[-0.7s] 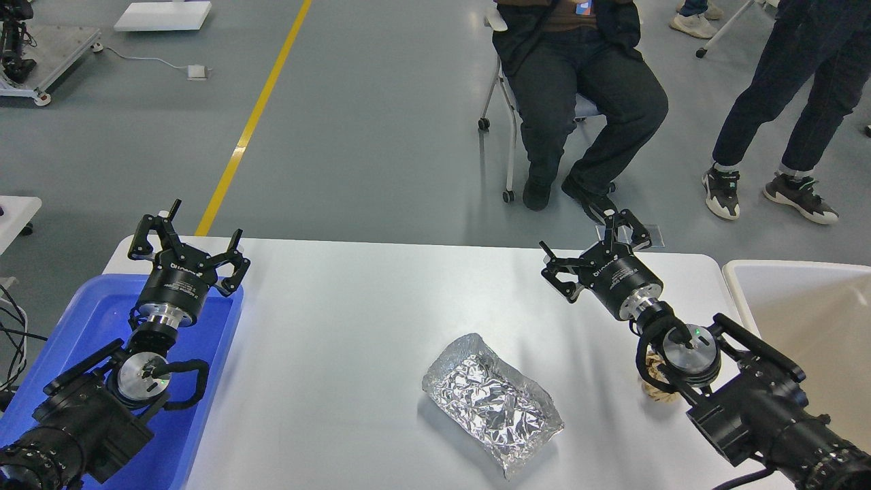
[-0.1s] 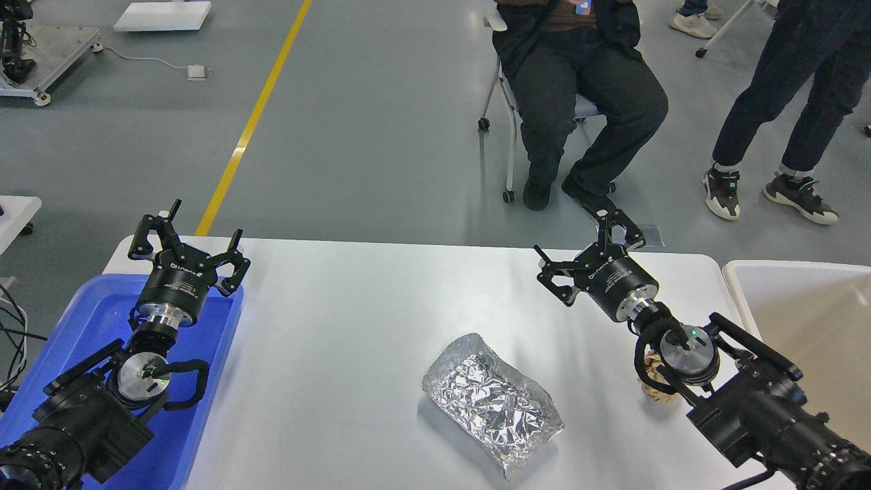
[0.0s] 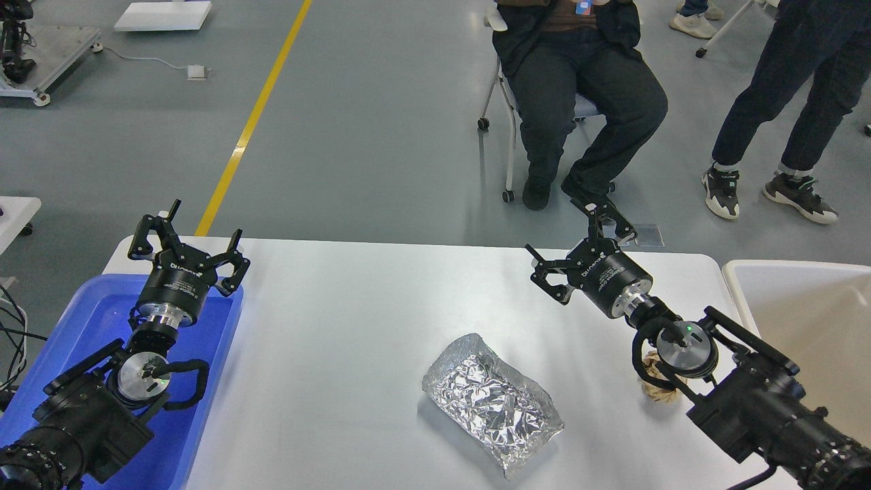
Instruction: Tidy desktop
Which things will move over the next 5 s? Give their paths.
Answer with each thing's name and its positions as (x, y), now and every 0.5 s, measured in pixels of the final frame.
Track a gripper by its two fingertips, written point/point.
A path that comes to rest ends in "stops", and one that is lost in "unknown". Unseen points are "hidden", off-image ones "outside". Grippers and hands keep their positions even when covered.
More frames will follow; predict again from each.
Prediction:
crumpled aluminum foil tray: (491, 403) (491, 403) (491, 403) (491, 403) (491, 403) (491, 403) (490, 403) (493, 395) (515, 351) (537, 306) (607, 265)
robot's right gripper: (578, 203)/(536, 242) (544, 172)/(512, 225) (518, 224)/(524, 272) (526, 296)/(556, 317) (518, 345)/(551, 352) (510, 371)/(542, 371) (510, 389)/(535, 383) (530, 397)/(530, 397) (532, 386)/(532, 386) (556, 316)/(556, 316) (623, 261)/(623, 261)

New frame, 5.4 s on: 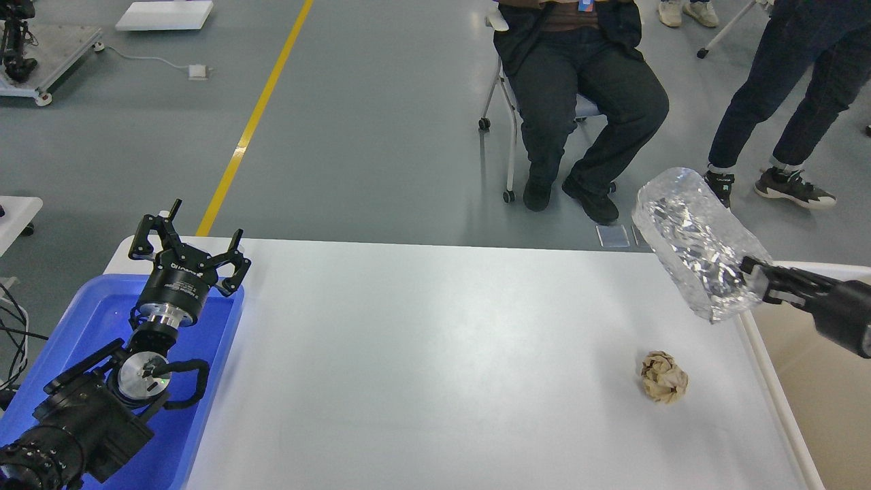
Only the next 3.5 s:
crumpled aluminum foil tray: (700, 245) (798, 278) (840, 303) (853, 333) (823, 389) hidden hidden hidden
robot's right gripper: (723, 249)/(723, 249) outside outside outside outside outside (854, 184)/(822, 236) (771, 150)/(718, 191)

